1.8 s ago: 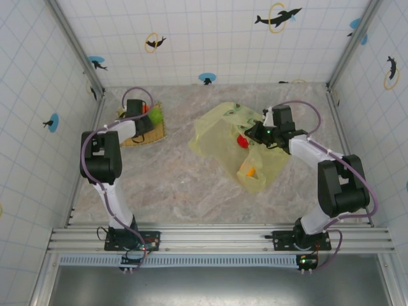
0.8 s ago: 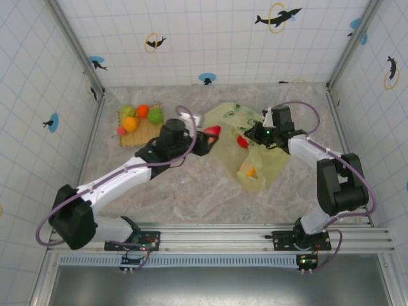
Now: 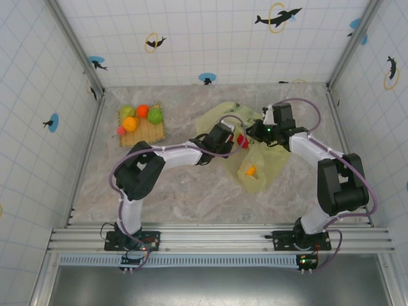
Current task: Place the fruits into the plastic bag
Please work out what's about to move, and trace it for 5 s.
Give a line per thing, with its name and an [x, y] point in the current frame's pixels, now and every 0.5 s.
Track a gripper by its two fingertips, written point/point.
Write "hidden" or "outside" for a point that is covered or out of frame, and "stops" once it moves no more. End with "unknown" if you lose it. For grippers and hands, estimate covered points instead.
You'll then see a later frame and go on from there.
robot's left gripper: [221, 141]/[231, 145] [223, 129]/[233, 133] [222, 127]/[235, 132] [224, 130]/[238, 137] [232, 140]/[243, 149] [190, 105]/[208, 111] [127, 119]/[142, 109] [114, 134]/[126, 125] [115, 135]/[125, 128] [118, 135]/[127, 129] [119, 135]/[127, 130]

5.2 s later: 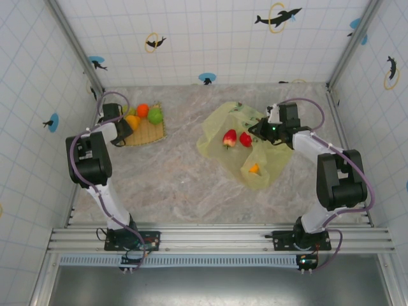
small pink peach: hidden hidden hidden hidden hidden [230, 155] [234, 152] [239, 147] stops
robot's left gripper: [119, 136]/[127, 131] [119, 135]/[126, 130] [117, 132]/[124, 128] [134, 127]/[141, 123] [198, 138]/[205, 138] [225, 157]/[232, 159] [235, 151]/[242, 153] [233, 150]/[245, 154] [228, 159]/[241, 165] [219, 171]/[232, 172] [226, 171]/[236, 170]

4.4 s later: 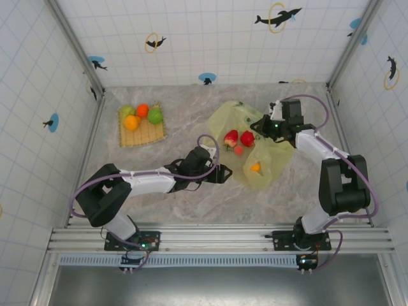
red strawberry: [247, 138] [248, 138] [249, 138] [251, 139] [255, 142] hidden hidden hidden [259, 141] stops
small orange fruit: [255, 166] [255, 166] [255, 165] [257, 164] [269, 157] [273, 157] stops
robot's left gripper: [218, 171]/[231, 173] [224, 172]/[235, 171] [231, 168]/[236, 167] [240, 159]/[240, 159] [239, 147]/[239, 147] [220, 157]/[230, 158] [197, 144]/[211, 147] [154, 121]/[170, 116] [122, 121]/[138, 112] [119, 124]/[136, 115] [122, 132]/[138, 123]
robot's right gripper: [251, 126]/[251, 126] [251, 126]/[251, 126] [251, 126]/[251, 126] [259, 119]/[260, 119] [270, 106]/[271, 106] [260, 112]/[260, 112] [258, 112]/[258, 112] [257, 112]/[257, 112] [255, 116]/[256, 116] stops

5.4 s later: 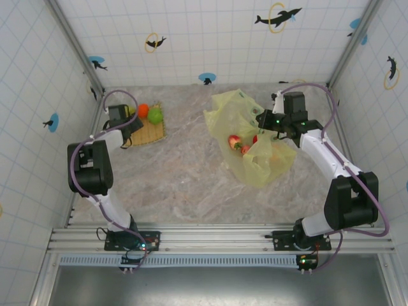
orange-yellow pear: hidden hidden hidden hidden hidden hidden [238, 133] [240, 130] [246, 129] stops
robot's left gripper: [121, 129]/[137, 120] [124, 129]/[139, 121] [125, 127]/[139, 120] [127, 125]/[138, 119] [128, 132]/[137, 125] [186, 133]/[196, 133] [234, 133]/[244, 136] [236, 131]/[247, 135] [239, 128]/[252, 133] [237, 129]/[252, 136] [229, 137]/[244, 145]

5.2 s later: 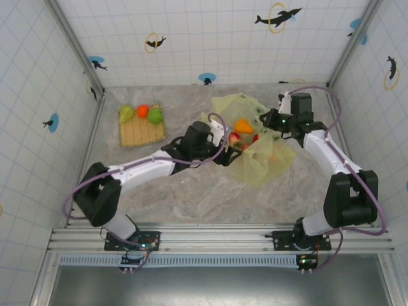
round green fruit: [155, 115] [155, 115] hidden hidden hidden hidden hidden hidden [215, 126] [235, 135] [242, 141]
robot's left gripper: [227, 144]/[240, 153] [194, 118]/[211, 125] [146, 120]/[166, 113] [145, 125]/[163, 116] [150, 118]/[165, 110] [151, 118]/[162, 112] [151, 124]/[162, 119] [171, 123]/[184, 120] [217, 128]/[230, 134] [235, 138]/[247, 145] [236, 141]/[248, 146]

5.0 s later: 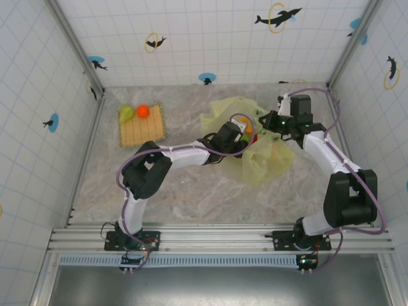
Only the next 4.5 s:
round green fruit: [242, 141] [238, 159] stops
robot's left gripper: [235, 140]/[247, 146] [233, 135]/[248, 141] [230, 128]/[246, 135] [220, 116]/[235, 122] [180, 98]/[196, 97] [144, 123]/[160, 116] [135, 116]/[150, 108] [137, 113]/[152, 106] [140, 112]/[151, 107] [141, 115]/[150, 111]
robot's right gripper: [259, 119]/[259, 119] [260, 121]/[260, 121] [260, 120]/[260, 120] [260, 122]/[260, 122] [259, 122]/[259, 122] [256, 123]/[256, 123] [255, 124]/[255, 124] stops

